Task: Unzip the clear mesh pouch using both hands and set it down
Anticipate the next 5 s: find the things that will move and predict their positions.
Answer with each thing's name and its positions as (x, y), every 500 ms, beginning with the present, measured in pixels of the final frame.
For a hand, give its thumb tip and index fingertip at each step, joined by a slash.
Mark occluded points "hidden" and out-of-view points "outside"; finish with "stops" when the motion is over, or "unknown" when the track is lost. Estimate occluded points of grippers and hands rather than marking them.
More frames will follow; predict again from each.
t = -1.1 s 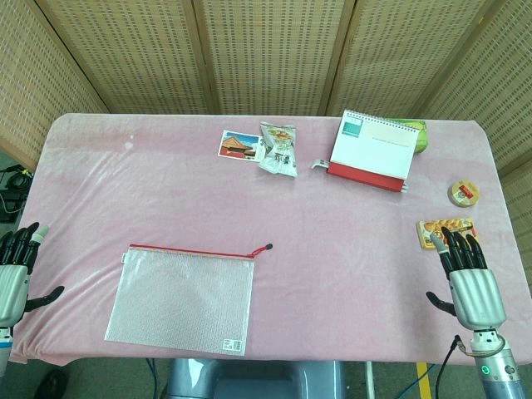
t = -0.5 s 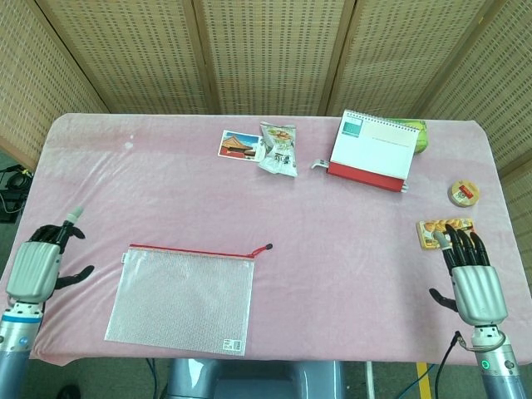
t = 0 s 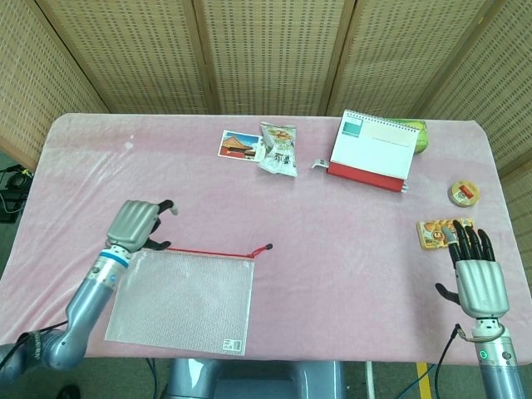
clear mesh pouch with red zipper: (184, 299) (184, 299) (184, 299) (183, 299) (183, 299) (183, 299) (184, 298) (191, 287) (206, 268) (221, 264) (232, 264)
left robot hand: (170, 243)/(176, 214) (241, 248)/(246, 234) (254, 256)/(259, 243) (257, 255)/(262, 245) (257, 255)/(260, 246) (257, 254)/(259, 247) (257, 250)/(258, 246) (256, 232)/(255, 228) (253, 210)/(251, 206) (270, 210)/(267, 207) (284, 216)/(282, 213)
right robot hand: (436, 284)/(444, 227) (439, 281)/(448, 223) (442, 281)/(452, 224) (443, 281)/(453, 223) (443, 280)/(454, 222) (443, 280)/(455, 222) (442, 280)/(455, 222) (434, 279)/(442, 221) (396, 266)/(393, 212) (340, 259)/(335, 219) (309, 253)/(305, 223)

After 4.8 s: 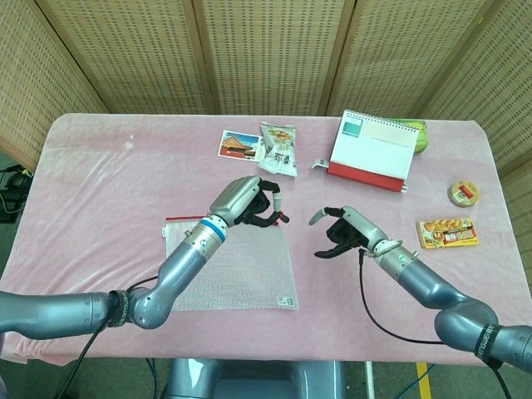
clear mesh pouch with red zipper: (228, 264) (238, 264) (239, 264) (243, 260) (251, 253) (257, 249) (267, 240) (279, 225) (290, 223) (305, 225) (313, 226)
left robot hand: (280, 214)/(278, 210) (289, 219)/(288, 216) (290, 220)/(289, 217) (291, 221)/(290, 217) (285, 218)/(283, 214) (265, 208)/(262, 205) (238, 196)/(235, 193) (206, 185)/(204, 182) (182, 179)/(180, 176) (179, 186)/(173, 149) (145, 196)/(131, 132)
right robot hand: (315, 254)/(310, 224) (299, 250)/(297, 223) (290, 246)/(295, 220) (286, 239)/(294, 222) (290, 231)/(298, 230) (294, 228)/(304, 229) (304, 216)/(316, 218) (325, 200)/(336, 203) (338, 196)/(350, 200) (341, 209)/(353, 175) (376, 216)/(390, 153)

